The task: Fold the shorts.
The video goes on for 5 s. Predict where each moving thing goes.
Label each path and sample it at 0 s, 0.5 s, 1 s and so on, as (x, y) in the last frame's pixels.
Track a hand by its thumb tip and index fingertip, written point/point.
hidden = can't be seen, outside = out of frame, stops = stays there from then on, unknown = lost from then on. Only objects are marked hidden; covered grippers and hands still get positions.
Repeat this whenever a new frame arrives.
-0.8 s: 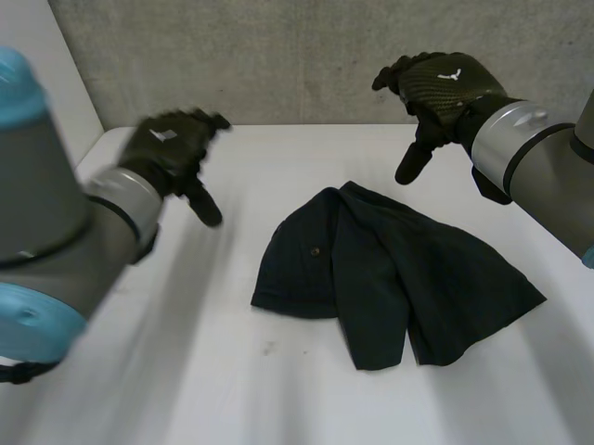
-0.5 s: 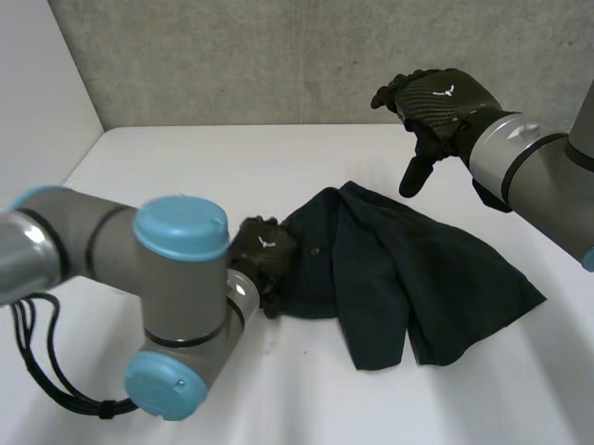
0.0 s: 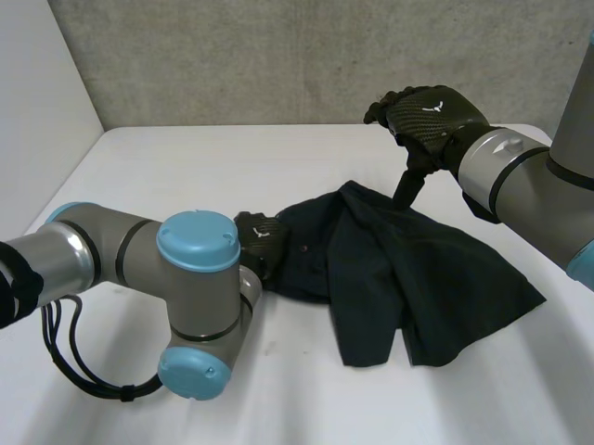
dark green shorts: (386, 275) (373, 276) (362, 276) (355, 274) (231, 235) (273, 265) (285, 272) (278, 267) (279, 191) (301, 172) (309, 202)
left gloved robot hand: (268, 281)/(282, 235) (236, 264)/(252, 206) (212, 252)/(230, 188) (219, 241)/(234, 198) (251, 128)/(261, 88) (278, 209)/(301, 150) (256, 255)/(274, 200) (223, 279)/(230, 235) (156, 146)/(177, 106) (163, 83)/(181, 44) (194, 159)/(208, 117)
right gloved robot hand: (399, 206)/(367, 121) (399, 206)/(366, 122) (398, 209)/(365, 127) (397, 222)/(363, 147) (399, 219)/(370, 141) (422, 210)/(391, 131) (413, 249)/(385, 182) (394, 300)/(372, 247) (438, 151)/(413, 113) (433, 79)/(412, 43) (413, 150)/(393, 110)

